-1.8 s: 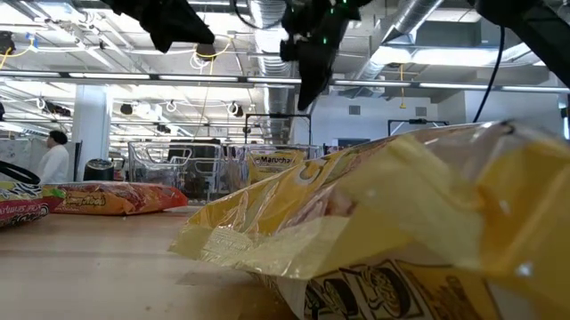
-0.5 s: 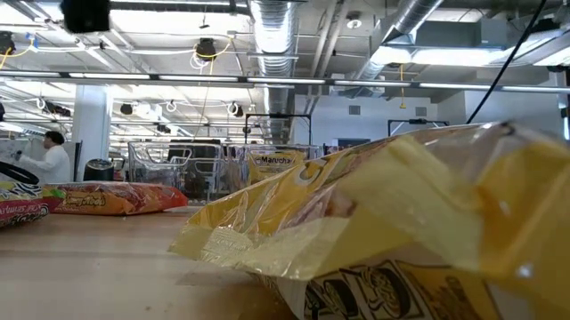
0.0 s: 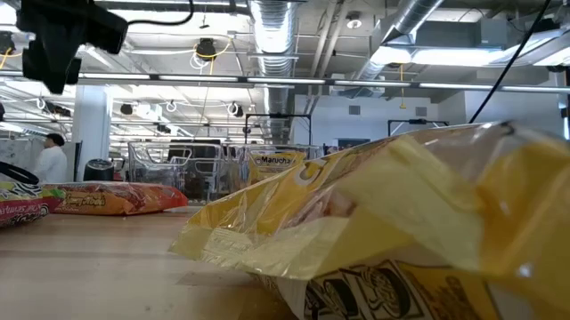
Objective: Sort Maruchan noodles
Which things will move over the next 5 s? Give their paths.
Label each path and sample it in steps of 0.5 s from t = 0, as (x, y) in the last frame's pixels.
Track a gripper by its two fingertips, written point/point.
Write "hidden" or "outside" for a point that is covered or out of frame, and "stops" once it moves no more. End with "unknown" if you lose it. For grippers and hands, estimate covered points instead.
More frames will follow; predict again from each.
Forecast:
green and pink Maruchan noodle packet: (11, 204) (11, 204) (11, 204) (11, 204) (4, 205) (26, 206) (51, 207) (69, 206) (74, 203) (71, 200) (69, 198)
robot's left gripper: (60, 90)/(63, 72) (34, 130)/(38, 111) (10, 167)/(14, 146) outside outside outside (36, 192)/(36, 192) (78, 181)/(78, 181) (92, 167)/(92, 167) (96, 155)/(96, 155) (96, 153)/(96, 153)
robot's right gripper: outside outside outside outside outside outside outside/(372, 5) outside/(339, 16) (303, 39)/(298, 58) (252, 71)/(251, 91) (210, 99)/(212, 119)

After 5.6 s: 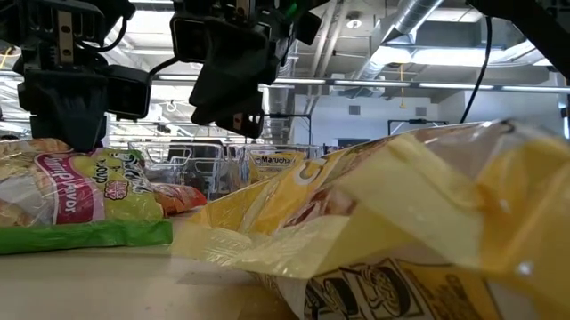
green and pink Maruchan noodle packet: (68, 196) (70, 205) (71, 212) (71, 212) (71, 212) (71, 212) (71, 212) (74, 213) (85, 214) (110, 210) (125, 207)
robot's left gripper: (87, 148)/(87, 148) (99, 159)/(98, 147) (133, 133)/(130, 115) (169, 60)/(162, 33) (138, 53)/(128, 26) (111, 33)/outside (116, 90)/(91, 60) (95, 155)/(65, 133) (99, 212)/(69, 205) (124, 211)/(106, 215) (119, 213)/(118, 213)
robot's right gripper: (199, 95)/(200, 115) (201, 101)/(202, 120) (233, 27)/(231, 51) outside outside outside outside outside outside outside outside

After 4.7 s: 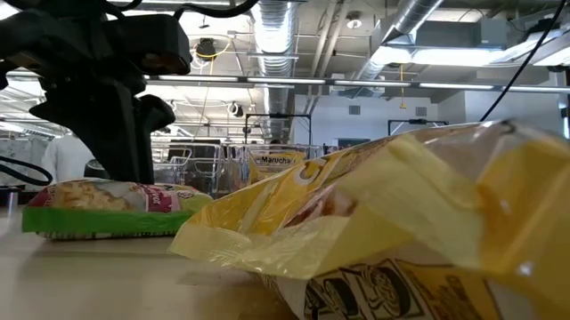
green and pink Maruchan noodle packet: (117, 209) (131, 206) (162, 196) (155, 199) (150, 204) (157, 204) (165, 204) (174, 204) (187, 195) (201, 185) (211, 190)
robot's left gripper: (124, 211)/(108, 215) (130, 209)/(130, 209) (166, 166)/(166, 166) (166, 163)/(166, 163) (176, 162)/(176, 162) (204, 145)/(199, 131) (180, 163)/(171, 153) (171, 199)/(162, 197) (179, 219)/(179, 219) (215, 152)/(215, 152) (225, 151)/(225, 151)

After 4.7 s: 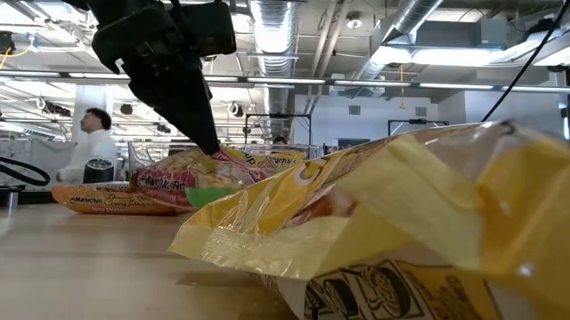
green and pink Maruchan noodle packet: (207, 181) (215, 196) (214, 198) (214, 198) (214, 198) (214, 198) (214, 199) (212, 200) (208, 201) (205, 202) (204, 201)
robot's left gripper: (217, 150)/(217, 150) (231, 151)/(231, 151) (236, 87)/(236, 87) (172, 52)/(172, 52) (161, 150)/(161, 150) (190, 176)/(190, 176) (186, 190)/(186, 190) (173, 197)/(173, 197) (165, 196)/(165, 196) (156, 212)/(156, 212) (176, 198)/(176, 198)
robot's right gripper: outside outside outside outside/(309, 14) (275, 90)/(281, 107) (277, 166)/(286, 177) (273, 181)/(283, 191) (272, 179)/(284, 191) (262, 166)/(282, 189) (259, 160)/(281, 186) (269, 167)/(292, 192)

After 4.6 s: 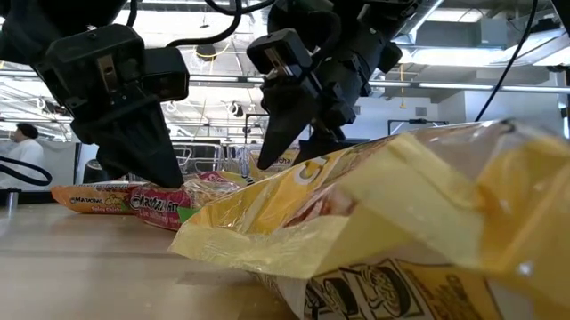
green and pink Maruchan noodle packet: (204, 203) (204, 201) (203, 199) (203, 197) (201, 199) (200, 200) (208, 172) (196, 121) (209, 101) (215, 98) (220, 95)
robot's left gripper: (155, 212)/(155, 212) (180, 198)/(180, 198) (209, 179)/(209, 179) (212, 177)/(212, 177) (213, 177)/(213, 177) (221, 132)/(221, 132) (224, 51)/(224, 51) (204, 27)/(204, 27) (189, 30)/(189, 30) (188, 48)/(190, 47) (188, 69)/(197, 61)
robot's right gripper: (260, 161)/(283, 187) (271, 168)/(294, 193) (269, 173)/(293, 196) (261, 208)/(281, 224) (263, 209)/(265, 211) (255, 184)/(255, 184) (249, 141)/(249, 141) (240, 102)/(240, 102) (240, 90)/(240, 90) (254, 98)/(254, 98) (250, 94)/(250, 94)

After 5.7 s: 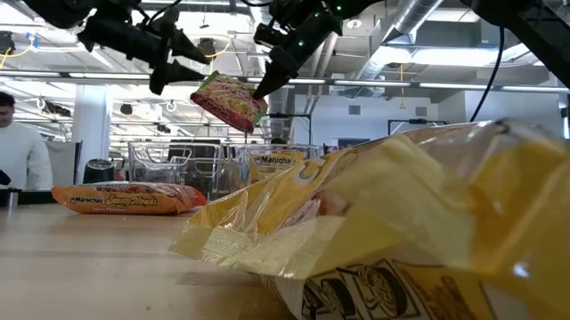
green and pink Maruchan noodle packet: (229, 101) (232, 107) (227, 104) (223, 102) (221, 98) (223, 90) (220, 91) (215, 106) (209, 118) (206, 133) (206, 164)
robot's left gripper: (204, 75)/(208, 62) (204, 70)/(209, 57) (207, 77)/(212, 62) (215, 80)/(219, 63) (213, 82)/(217, 64) (209, 87)/(213, 72) (213, 79)/(213, 72) (207, 95)/(207, 94) (202, 104)/(202, 104) (200, 124)/(199, 124) (203, 150)/(202, 150)
robot's right gripper: (253, 96)/(253, 96) (255, 99)/(255, 99) (244, 90)/(244, 90) (245, 91)/(245, 91) (245, 91)/(245, 91) (239, 72)/(239, 72) (241, 72)/(241, 72) (247, 77)/(247, 75) (278, 69)/(276, 66) (304, 56)/(303, 53) (311, 59)/(310, 57)

